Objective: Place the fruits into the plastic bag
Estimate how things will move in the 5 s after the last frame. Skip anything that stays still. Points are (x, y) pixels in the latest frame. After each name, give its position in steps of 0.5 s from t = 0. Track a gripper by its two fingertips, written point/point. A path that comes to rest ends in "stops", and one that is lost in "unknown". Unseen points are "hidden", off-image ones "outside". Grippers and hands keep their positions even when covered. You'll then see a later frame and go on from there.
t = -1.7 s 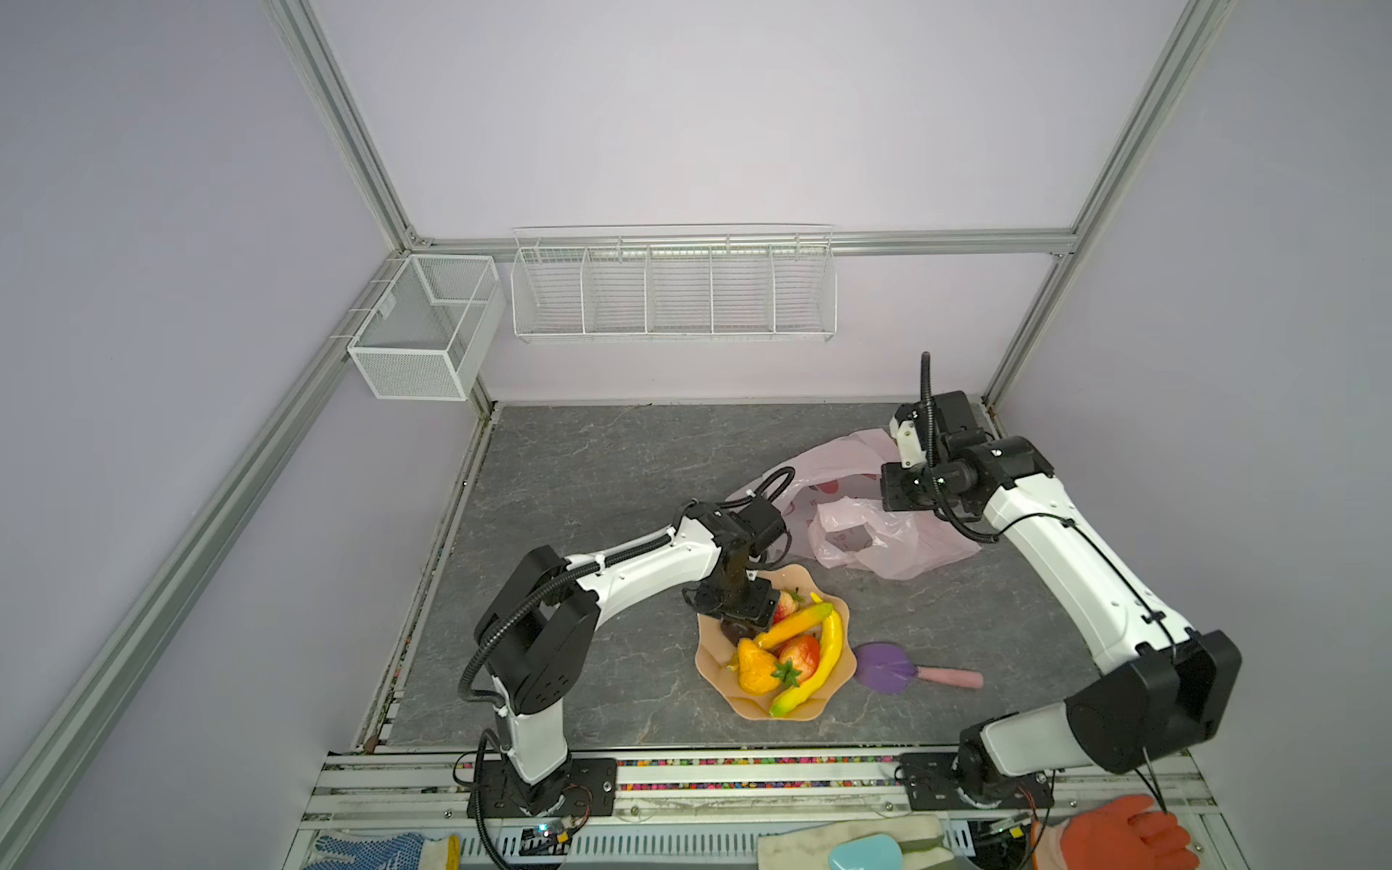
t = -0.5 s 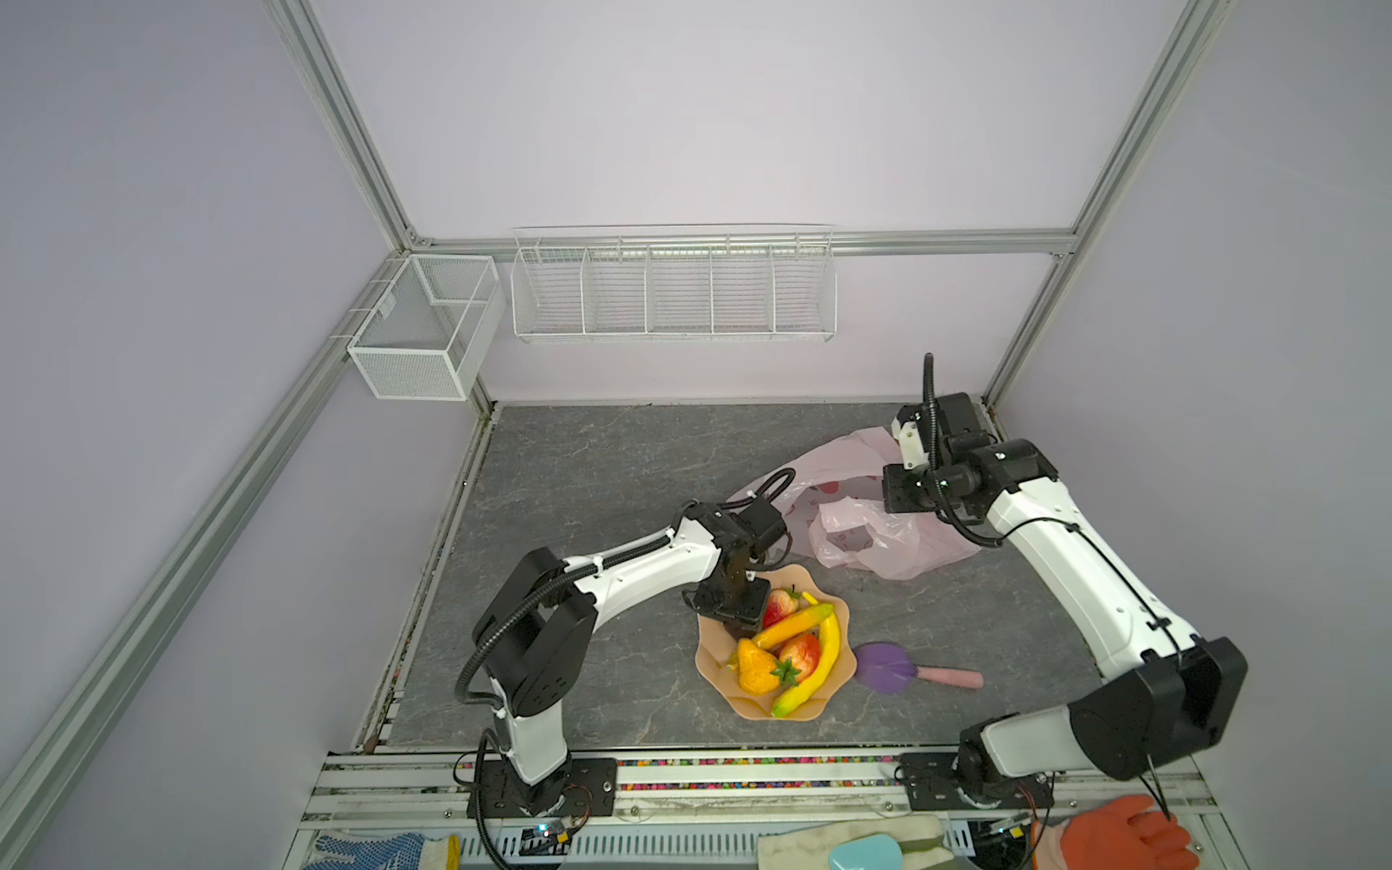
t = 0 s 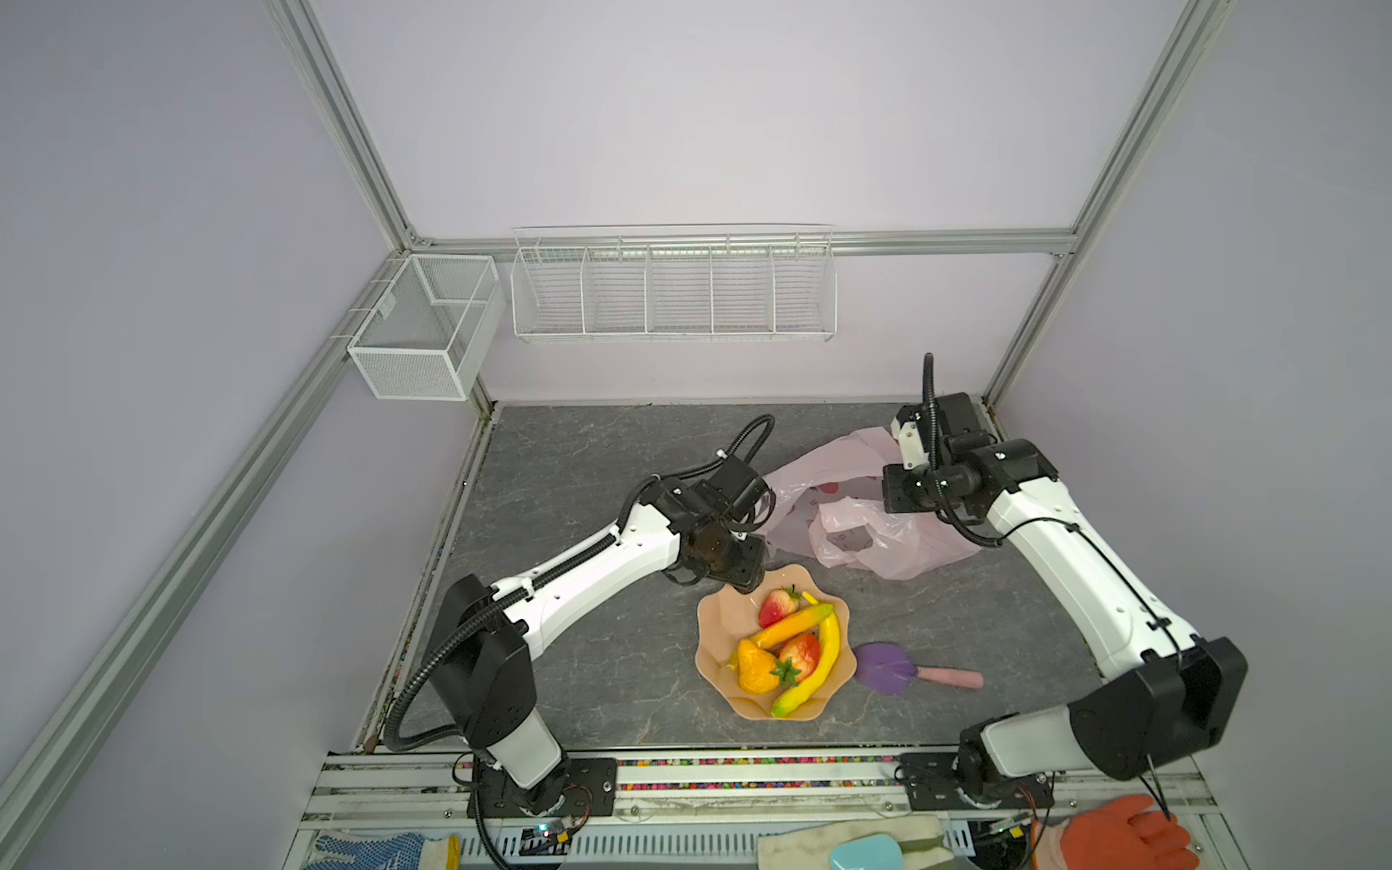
dark brown fruit: (742, 579) (758, 560) (775, 542) (792, 524) (830, 515) (850, 537) hidden (833, 537) stops
robot's left gripper: (729, 571)/(758, 578) (745, 540)/(767, 559) (768, 532)/(784, 553) (789, 514)/(805, 534) (827, 511)/(846, 525) (838, 525)/(872, 541) (815, 482)/(857, 496) (775, 494)/(821, 511) (752, 555)/(794, 576) (776, 614)/(815, 642) (784, 638)/(822, 667)

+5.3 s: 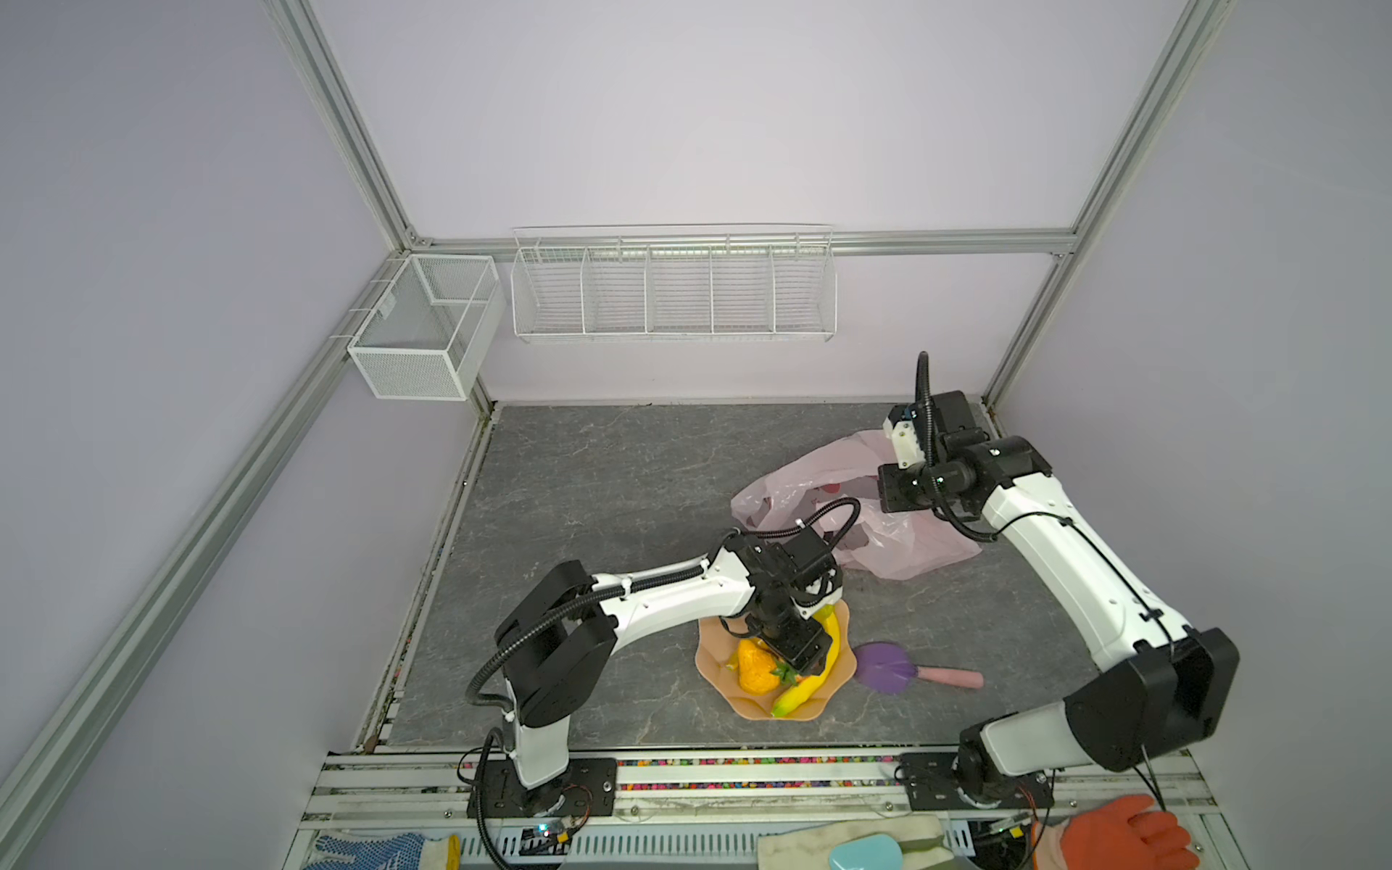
red strawberry: (796, 659) (792, 655) (777, 618) (763, 581) hidden hidden hidden hidden hidden hidden hidden
robot's left gripper: (786, 645)/(819, 671) (790, 648)/(812, 666) (782, 605)/(804, 626) (735, 551)/(754, 572) (759, 528)/(774, 551) (796, 517)/(810, 539) (821, 519)/(837, 538) (852, 510)/(880, 532) (839, 503)/(875, 522) (794, 488)/(834, 510) (760, 528)/(795, 557)

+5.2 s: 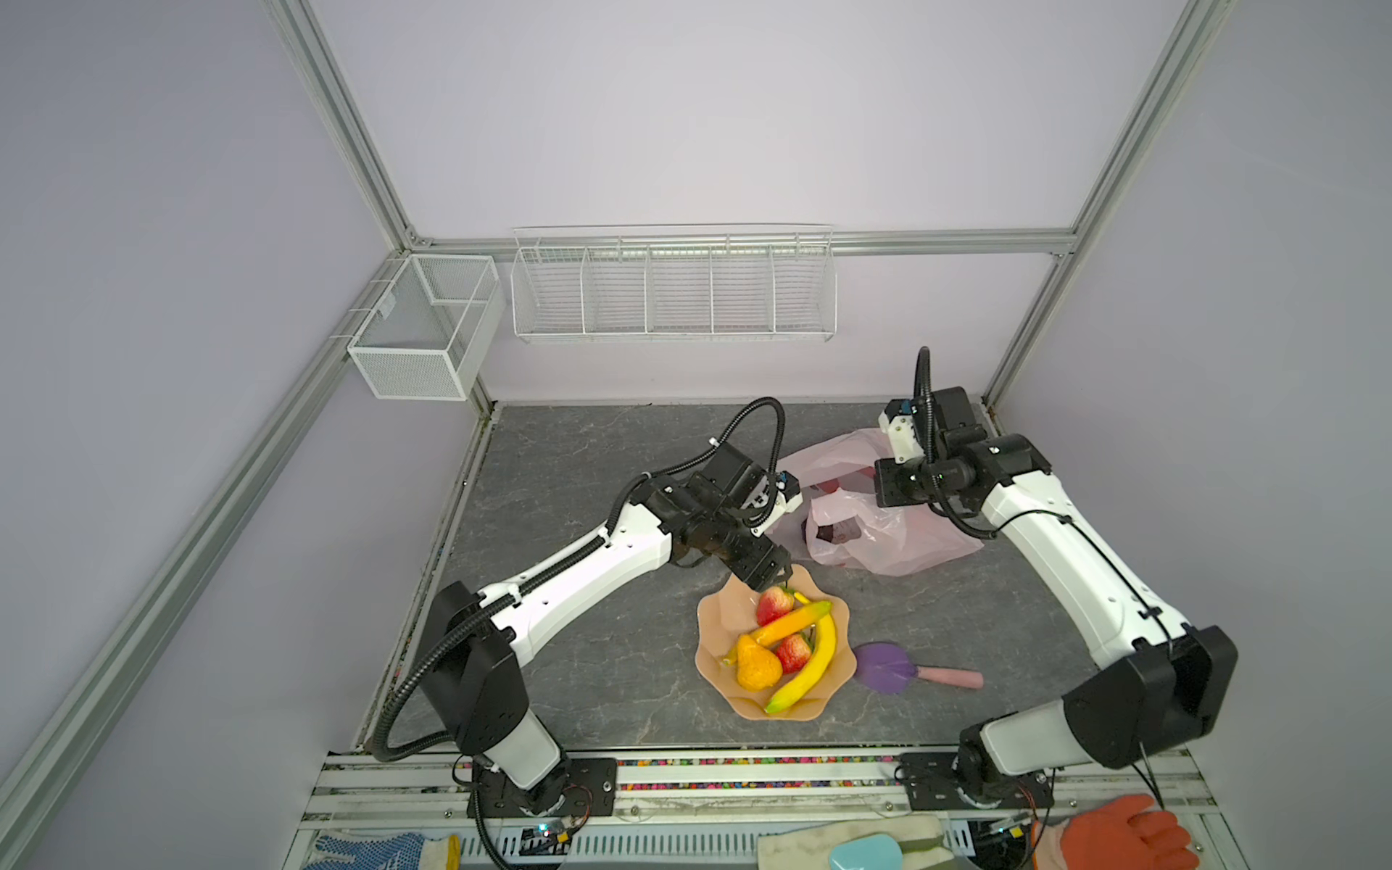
yellow pear: (755, 663) (755, 664) (757, 668) (756, 667) (755, 665) (755, 659) (750, 639) (738, 606) (735, 571) (758, 538) (785, 529)
robot's left gripper: (755, 545)/(787, 575) (758, 614)/(792, 645) (746, 637)/(784, 661) (737, 644)/(778, 668) (737, 651)/(776, 675) (746, 658)/(774, 675) (753, 641)/(779, 658) (732, 599)/(758, 616) (731, 555)/(750, 577) (754, 525)/(770, 548) (781, 512)/(798, 533)

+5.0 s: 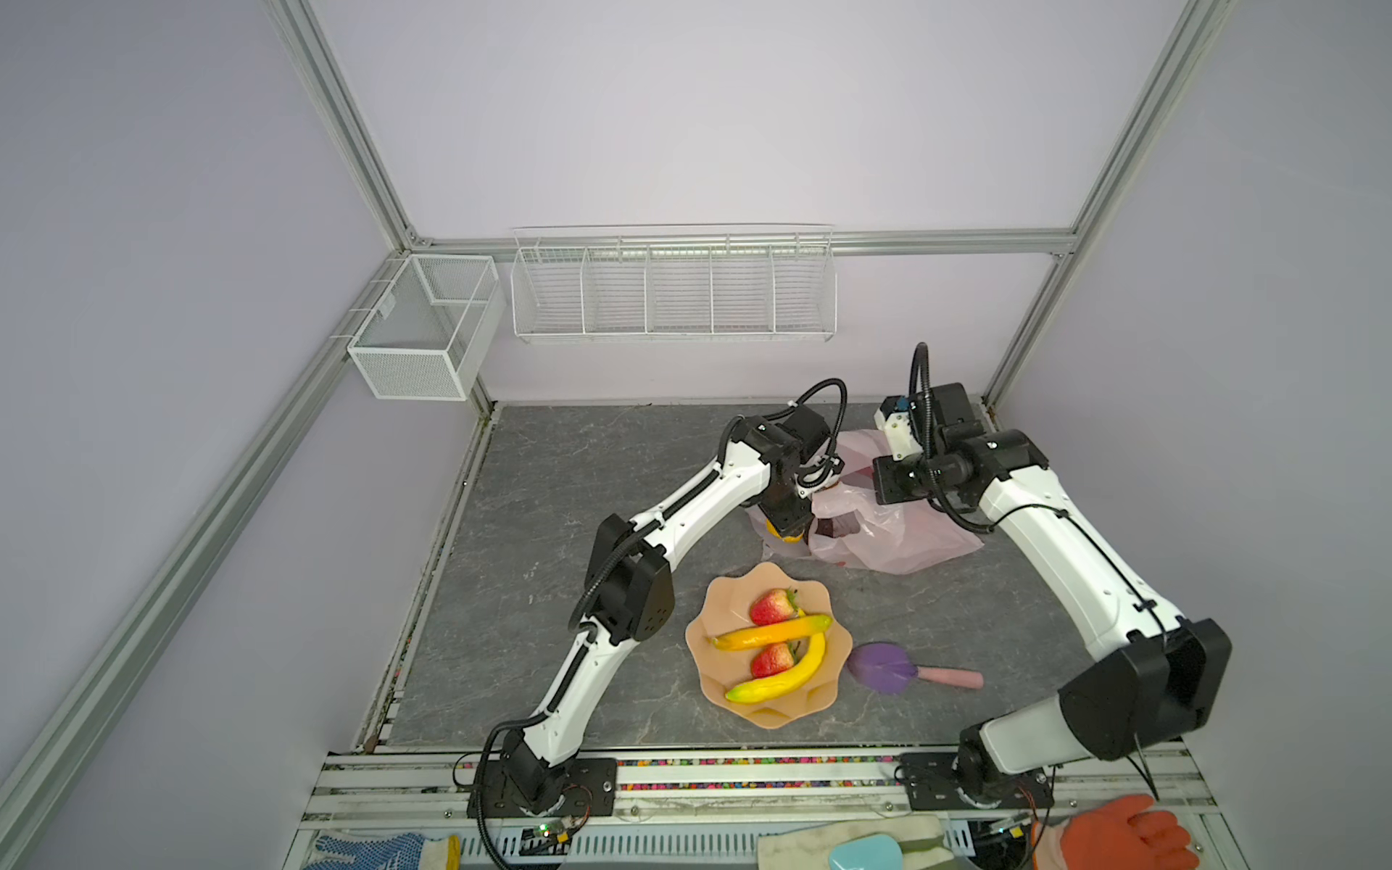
yellow pear: (785, 529) (842, 518) hidden (850, 526) stops
robot's left gripper: (781, 512)/(798, 533) (827, 501)/(848, 515) (855, 512)/(890, 526) (830, 488)/(871, 504) (776, 502)/(819, 522) (748, 562)/(781, 592) (738, 609)/(765, 640) (731, 622)/(756, 655) (731, 630)/(750, 656) (737, 638)/(745, 650) (735, 616)/(743, 627)

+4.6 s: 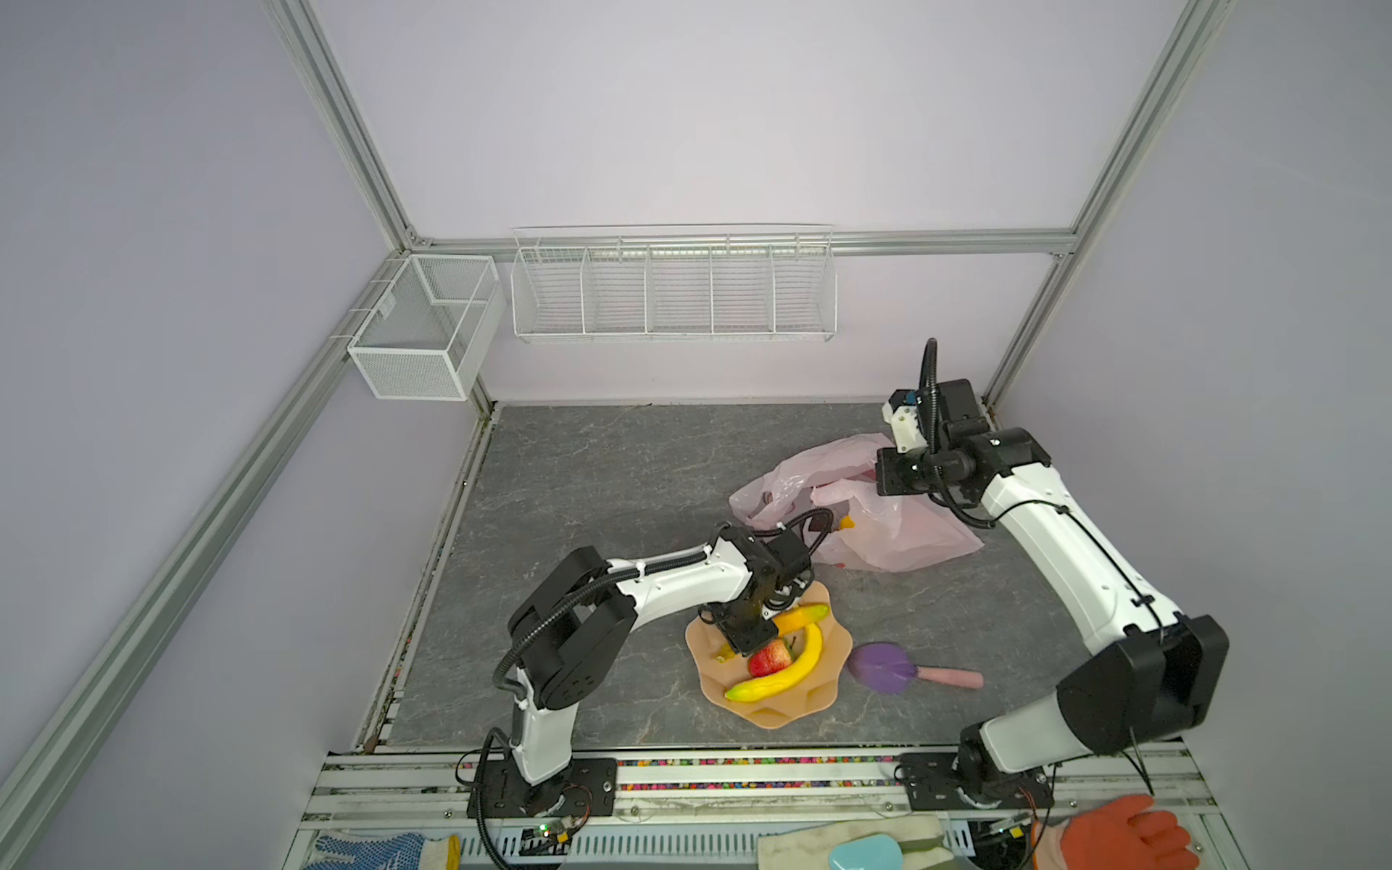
pink plastic bag: (870, 502) (870, 502) (874, 502) (879, 503) (884, 504) (890, 505) (897, 503) (898, 500) (901, 502) (903, 514) (899, 534)
orange-yellow banana: (774, 626) (768, 600) (755, 557) (769, 539) (790, 529) (811, 518) (838, 510) (850, 507) hidden hidden hidden
robot's left gripper: (736, 638)/(744, 649) (730, 609)/(738, 620) (708, 563)/(715, 574) (717, 538)/(724, 547) (741, 534)/(747, 544) (780, 520)/(786, 529) (816, 508)/(823, 517) (838, 495)/(847, 504) (816, 471)/(823, 481) (832, 462)/(837, 473) (851, 494)/(856, 507)
robot's right gripper: (879, 471)/(881, 471) (881, 471)/(882, 471) (880, 471)/(881, 471) (881, 470)/(882, 470) (883, 469)/(884, 469) (880, 469)/(881, 469) (872, 468)/(873, 468) (874, 468)/(875, 468) (873, 472)/(875, 472) (868, 483)/(870, 483) (869, 501)/(870, 500)

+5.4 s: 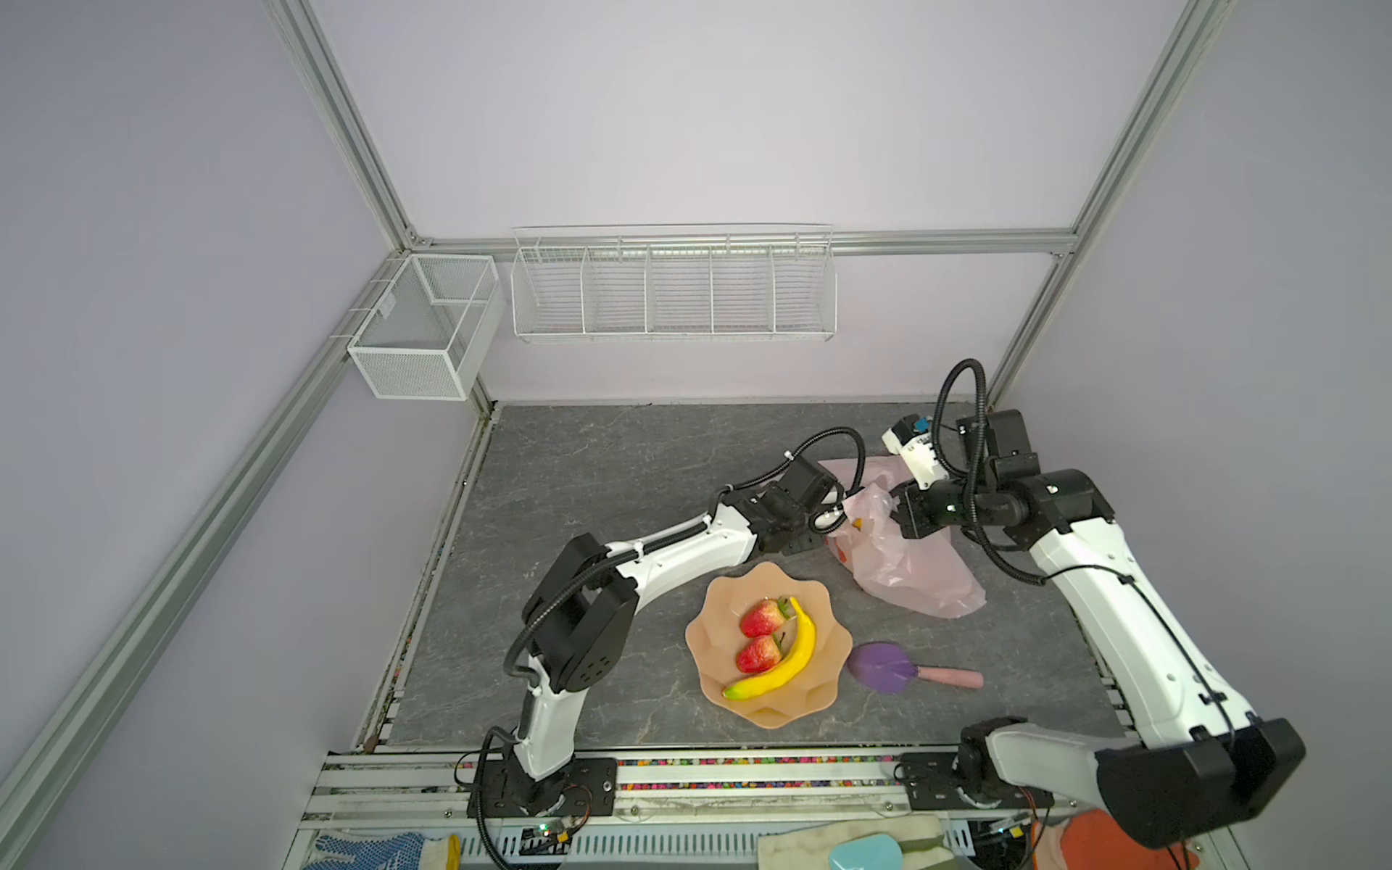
robot's left gripper: (807, 509)/(811, 521) (788, 536)/(790, 548) (776, 507)/(779, 518) (789, 492)/(792, 502) (843, 483)/(847, 512) (835, 461)/(847, 513) (744, 451)/(771, 499) (704, 485)/(755, 525) (736, 587)/(776, 622) (748, 599)/(783, 631) (751, 611)/(772, 630)
robot's right gripper: (878, 503)/(880, 503) (905, 482)/(907, 481) (901, 489)/(902, 487) (897, 491)/(898, 490) (890, 500)/(891, 499) stops

